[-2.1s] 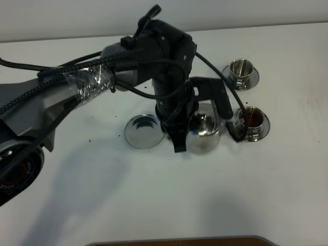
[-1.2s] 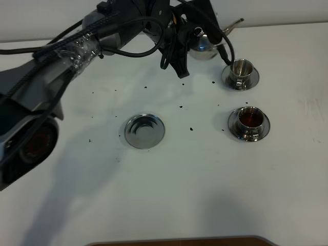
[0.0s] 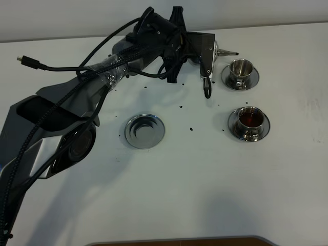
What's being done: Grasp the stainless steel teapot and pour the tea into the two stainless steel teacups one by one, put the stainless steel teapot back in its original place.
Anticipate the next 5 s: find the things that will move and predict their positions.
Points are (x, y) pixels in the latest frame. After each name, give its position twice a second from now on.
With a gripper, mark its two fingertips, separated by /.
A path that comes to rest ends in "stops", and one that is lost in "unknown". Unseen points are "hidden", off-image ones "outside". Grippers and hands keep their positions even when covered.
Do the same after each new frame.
stainless steel teapot: (204, 51) (207, 42) (208, 40) (211, 40) (213, 39) (216, 38) (220, 38) (223, 36) (225, 32) (225, 29) (225, 26)
black robot gripper: (186, 41)/(186, 47) (191, 33)/(190, 39) (195, 29)/(193, 35) (199, 28)/(196, 33) (202, 26)/(199, 31) (206, 24)/(203, 28) (210, 24)/(206, 28) (213, 21)/(209, 25) (214, 18)/(211, 21) (213, 14)/(210, 18) (213, 11)/(209, 14)

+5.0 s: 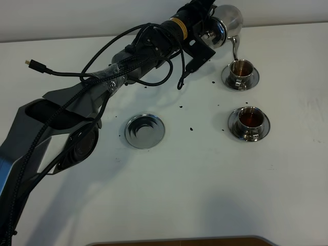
stainless steel teapot: (224, 26) (227, 24) (229, 22) (228, 22) (226, 29) (227, 30) (230, 27) (229, 27) (222, 33) (209, 44) (198, 54)
black robot gripper: (213, 10)/(209, 14) (215, 8)/(212, 11) (217, 6)/(213, 10) (216, 7)/(212, 10) (214, 13)/(211, 17) (216, 14)/(212, 18) (219, 12)/(215, 15) (218, 11)/(215, 15) (209, 20)/(206, 24) (190, 38)/(190, 42) (174, 56)/(177, 61)

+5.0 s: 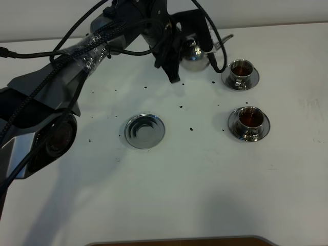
stainless steel teapot: (197, 53) (210, 67) (197, 68) (169, 60) (149, 91) (143, 114) (144, 118) stops
black robot gripper: (173, 54)/(176, 59) (188, 77)/(192, 82) (177, 84)/(182, 87) (153, 81)/(159, 83) (136, 113)/(142, 115) (132, 137)/(138, 139) (133, 141)/(139, 142) (134, 141)/(141, 143) (132, 141)/(140, 144) (113, 146)/(123, 148) (37, 187)/(50, 190)

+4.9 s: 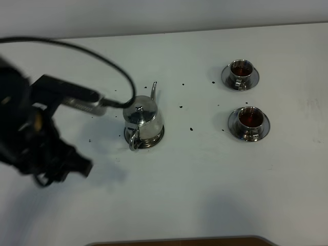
black robot gripper: (50, 175)/(63, 179) (4, 215)/(18, 219) outside outside outside outside outside outside outside outside outside

